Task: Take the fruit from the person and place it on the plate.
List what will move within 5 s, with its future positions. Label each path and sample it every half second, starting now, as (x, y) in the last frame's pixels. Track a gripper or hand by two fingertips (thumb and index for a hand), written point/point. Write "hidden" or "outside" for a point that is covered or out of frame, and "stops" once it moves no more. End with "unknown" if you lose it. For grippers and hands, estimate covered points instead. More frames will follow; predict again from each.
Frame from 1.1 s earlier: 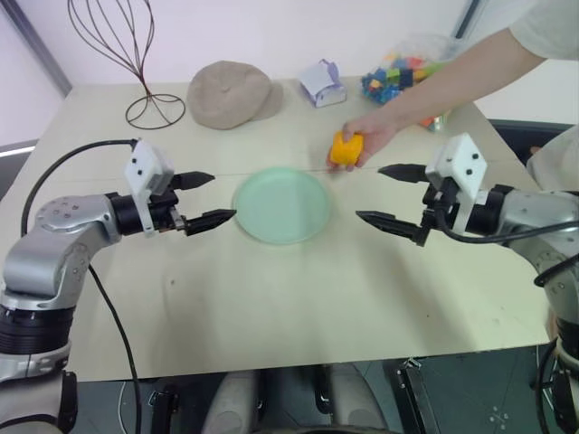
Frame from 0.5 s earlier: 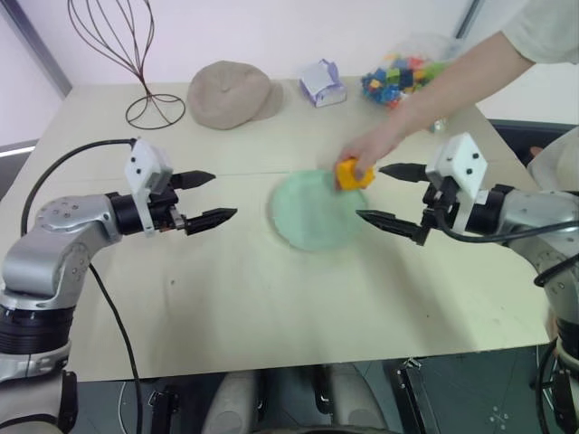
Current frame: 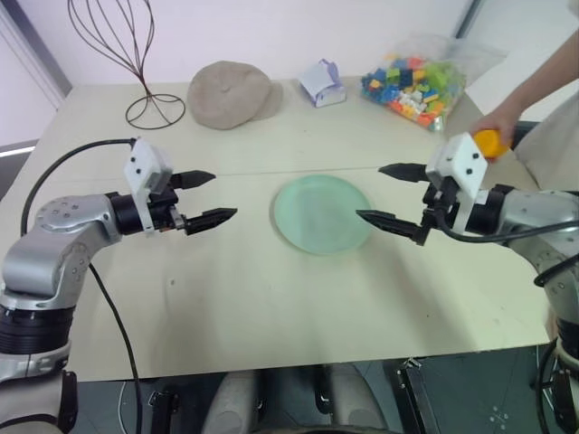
orange fruit: (489, 144) (508, 143) (477, 132) (312, 89) (309, 107) (305, 121) (303, 122) (300, 123) (308, 158) (322, 201) (328, 210)
left gripper: (216, 176)/(238, 210) (216, 176)/(238, 210) (216, 175)/(238, 209) (214, 173)/(237, 206) (215, 169)/(239, 202) (216, 165)/(240, 198) (217, 163)/(241, 196) (217, 162)/(241, 196) (215, 165)/(240, 198) (215, 172)/(238, 205) (217, 182)/(239, 216)
right gripper: (377, 170)/(355, 212) (379, 169)/(356, 210) (387, 163)/(361, 203) (402, 156)/(368, 187) (355, 139)/(338, 148) (316, 126)/(311, 117) (307, 127)/(301, 119) (299, 128)/(292, 121) (310, 159)/(300, 163) (327, 195)/(314, 212) (343, 196)/(326, 220)
human hand on the left: (470, 137)/(478, 152) (521, 144)/(484, 148) (493, 132)/(455, 134) (337, 92)/(287, 109) (332, 105)/(285, 126) (327, 116)/(284, 140) (326, 120)/(282, 141) (324, 123)/(280, 141) (409, 137)/(376, 140) (498, 154)/(478, 144) (499, 158)/(483, 150)

